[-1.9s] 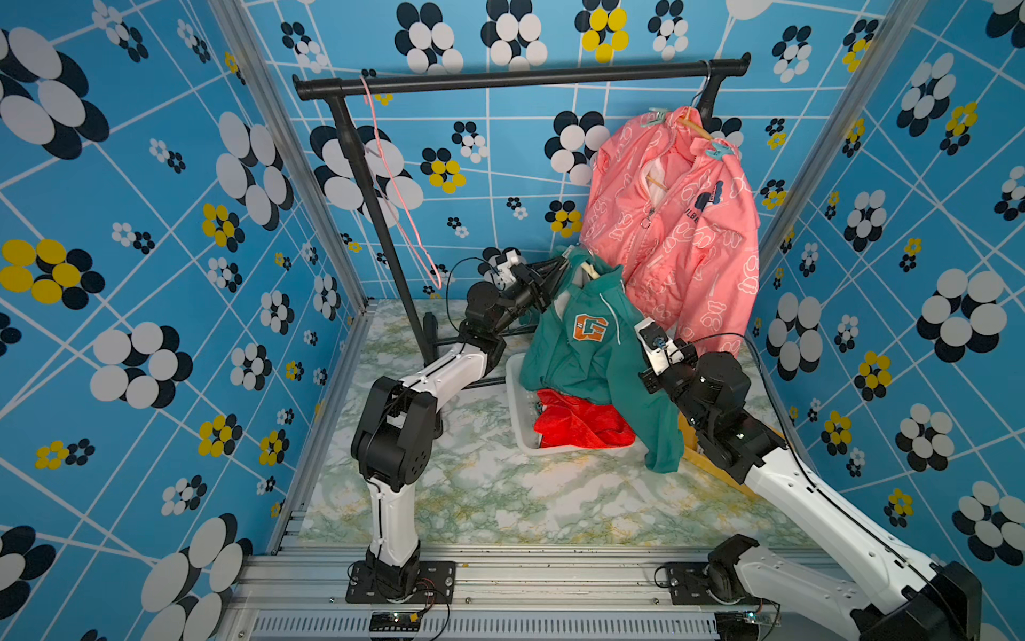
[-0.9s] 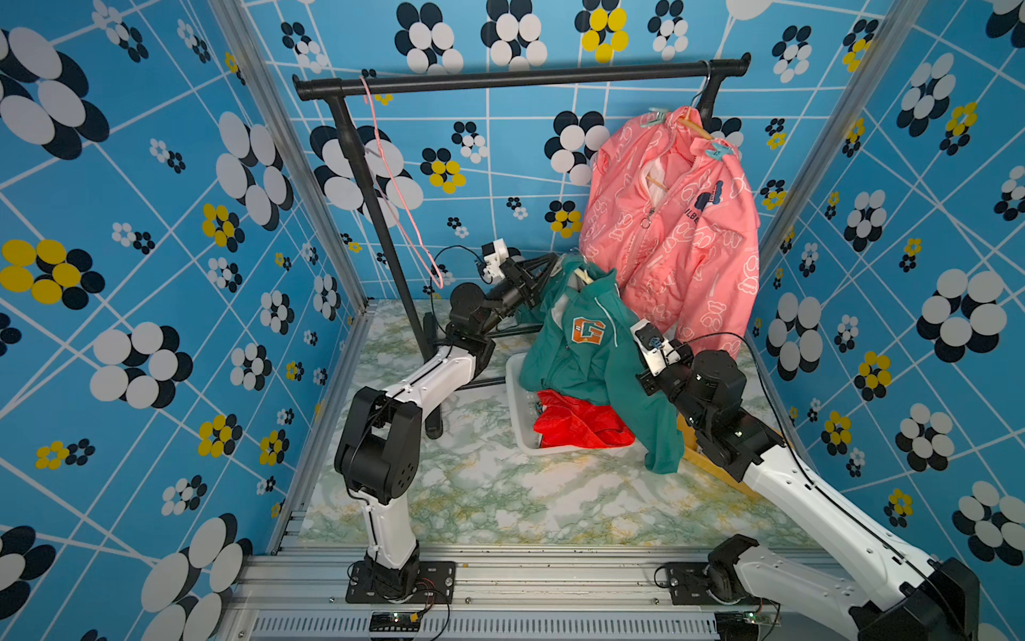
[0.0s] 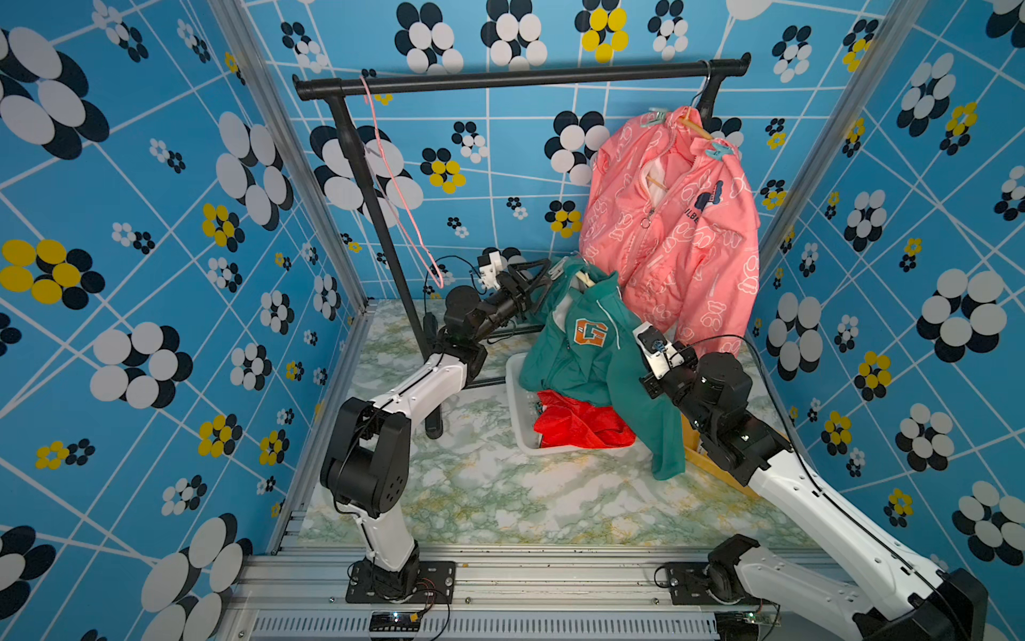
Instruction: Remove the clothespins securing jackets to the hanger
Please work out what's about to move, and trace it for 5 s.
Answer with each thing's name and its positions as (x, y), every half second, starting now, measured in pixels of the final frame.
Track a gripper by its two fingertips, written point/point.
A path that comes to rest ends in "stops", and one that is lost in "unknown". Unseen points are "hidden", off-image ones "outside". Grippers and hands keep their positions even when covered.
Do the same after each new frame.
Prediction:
robot's left gripper: (551, 280)/(549, 262) (552, 278)/(550, 262) (557, 274)/(555, 267) (559, 272)/(558, 266) (540, 279)/(540, 274) (506, 299)/(506, 299) (515, 322)/(539, 322) (539, 305)/(556, 293) (561, 286)/(567, 271) (573, 266)/(573, 265) (576, 278)/(577, 276)
robot's right gripper: (636, 341)/(641, 338) (635, 341)/(640, 338) (634, 342)/(639, 339) (635, 341)/(640, 338) (630, 342)/(634, 338) (635, 337)/(640, 334) (631, 338)/(635, 335) (631, 343)/(635, 339) (628, 345)/(633, 341) (624, 351)/(632, 344) (619, 338)/(649, 310)

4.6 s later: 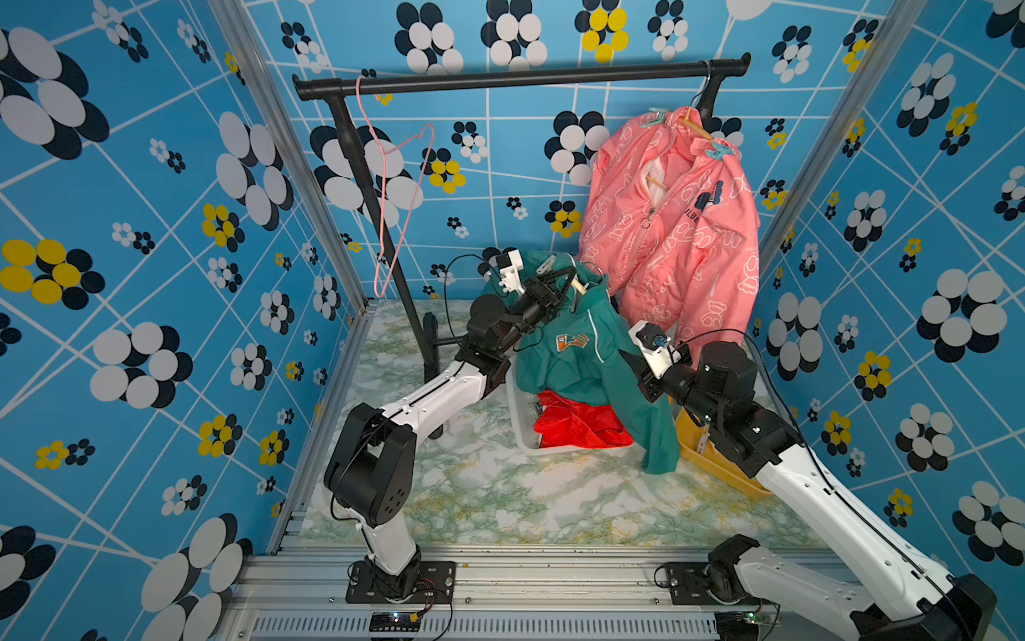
pale grey clothespin: (544, 266) (547, 270) (549, 272) (546, 276) (547, 284) (548, 288) (550, 288) (553, 286) (556, 284) (556, 284) (547, 286)
robot's left gripper: (574, 271)/(574, 269) (576, 278)/(577, 277) (576, 281)/(577, 279) (572, 281)/(573, 279) (530, 296)/(537, 281) (533, 303)/(539, 288) (547, 302)/(550, 291) (549, 297)/(550, 290) (554, 295)/(555, 291) (554, 293)/(555, 289) (544, 299)/(545, 297)
robot's right gripper: (620, 351)/(633, 340) (611, 334)/(640, 305) (586, 319)/(606, 298) (584, 311)/(589, 306) (587, 314)/(592, 309) (593, 320)/(597, 315) (593, 320)/(598, 315) (594, 320)/(598, 315) (596, 319)/(600, 314) (596, 317)/(600, 313) (599, 312)/(604, 307)

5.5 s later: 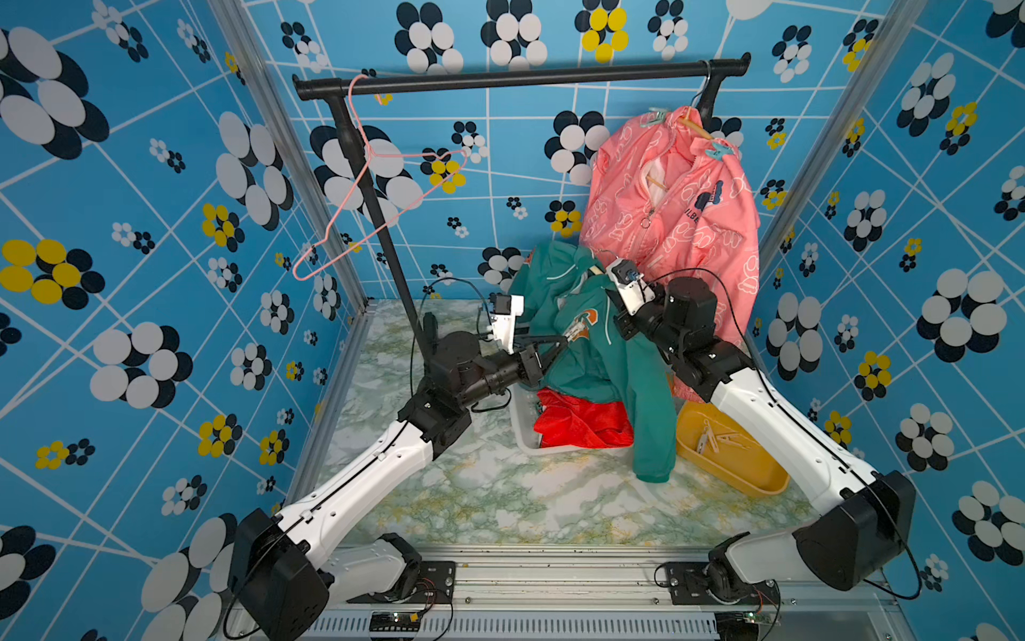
teal jacket: (596, 340) (593, 319) (591, 324) (593, 330) (599, 339) (606, 355) (607, 368) (610, 372) (598, 362) stops
cream hanger: (589, 277) (588, 252) (588, 260) (591, 267) (594, 273) (596, 288) (594, 297) (596, 302) (590, 310) stops
pale grey clothespin: (577, 329) (669, 426) (720, 439) (720, 458) (725, 465) stops
robot's left gripper: (563, 339)/(566, 340) (659, 427)/(662, 430) (706, 430)/(718, 442) (680, 418)/(707, 449) (599, 350)/(632, 377) (566, 298)/(594, 311) (554, 286)/(585, 290) (560, 294)/(579, 284) (591, 277)/(592, 276) (586, 282)/(587, 281) (556, 295)/(576, 287)
robot's right gripper: (608, 290)/(613, 286) (610, 260)/(615, 256) (609, 272)/(614, 268) (611, 277)/(616, 274) (616, 287)/(621, 282) (617, 303)/(622, 299) (614, 314)/(619, 310) (612, 320)/(616, 315) (601, 333)/(610, 323) (604, 323)/(617, 309) (603, 313)/(604, 313)

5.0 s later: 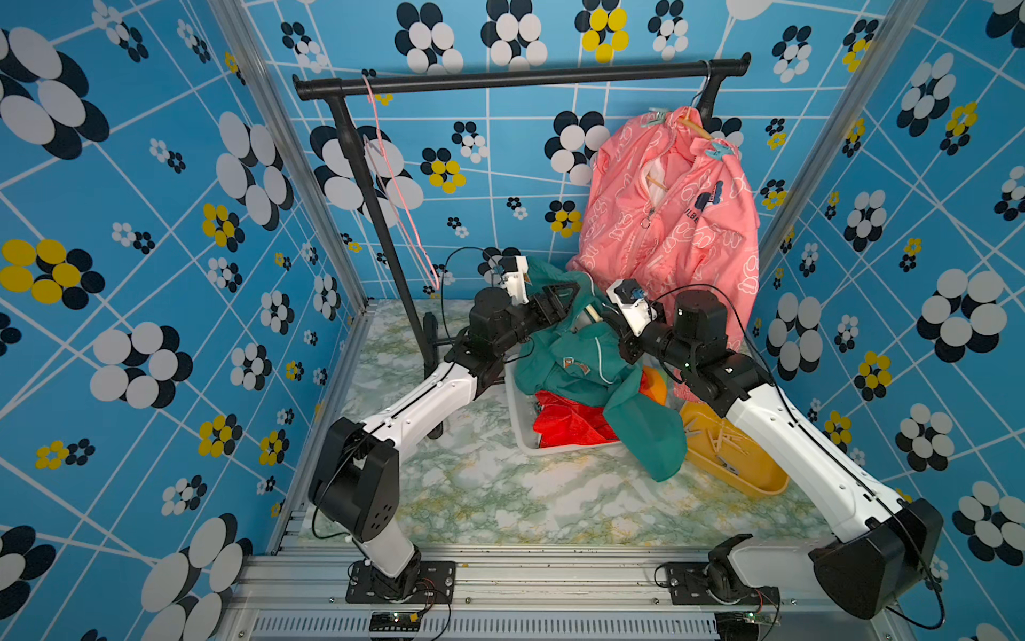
teal jacket: (597, 367) (597, 364) (599, 364) (597, 362) (601, 355) (593, 326) (577, 312) (569, 326) (583, 327) (584, 318) (586, 319)
cream hanger: (589, 316) (594, 308) (596, 308) (587, 308) (589, 299) (572, 258) (554, 243) (559, 265) (585, 258) (605, 235) (616, 216)
robot's left gripper: (559, 295)/(578, 286) (560, 303)/(584, 308) (581, 302)/(582, 302) (557, 262)/(558, 262) (533, 253)/(534, 253) (510, 246)/(511, 246) (462, 240)/(464, 240) (486, 251)/(488, 251) (505, 259)/(506, 259) (512, 268)/(513, 269) (564, 261)/(565, 262)
robot's right gripper: (603, 315)/(604, 314) (605, 301)/(606, 300) (606, 303)/(607, 302) (622, 321)/(623, 320) (638, 328)/(639, 327) (634, 263)/(635, 263) (606, 205)/(608, 204) (633, 253)/(634, 252) (672, 248)/(673, 248) (684, 248)/(685, 248) (693, 226)/(694, 226)

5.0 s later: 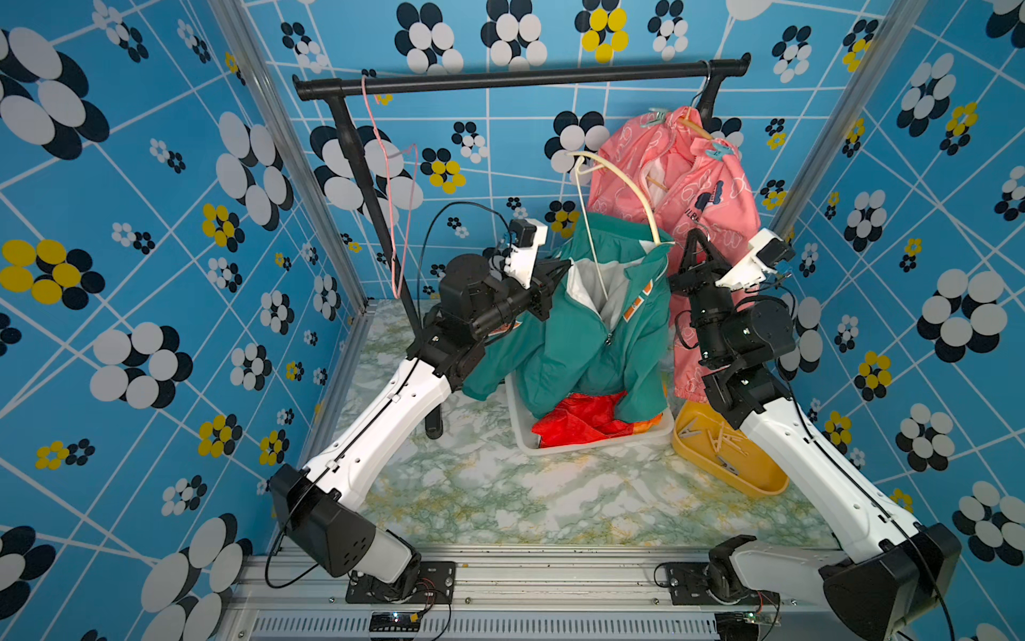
teal jacket: (586, 319) (628, 329) (621, 354) (613, 373) (603, 371) (604, 376) (603, 380) (600, 385) (603, 386) stops
cream hanger: (617, 215) (677, 207) (659, 243) (615, 282) (561, 276) (575, 227) (596, 207) (635, 254) (686, 317) (729, 367) (741, 377)
robot's left gripper: (570, 262)/(571, 263) (670, 244)/(671, 245) (652, 287)/(653, 288) (587, 370)/(588, 371) (554, 395)/(555, 396) (549, 397)/(550, 397) (546, 397)/(547, 397) (547, 393)/(548, 394) (537, 363)/(572, 382) (586, 321)/(625, 349) (609, 364)/(610, 365)
robot's right gripper: (695, 230)/(696, 230) (752, 248)/(753, 249) (743, 259)/(744, 260) (672, 266)/(673, 266) (608, 239)/(609, 239) (635, 203)/(636, 203) (671, 162)/(671, 162) (712, 205)/(713, 205) (744, 279)/(746, 279) (787, 301)/(788, 301) (798, 319)/(799, 319)

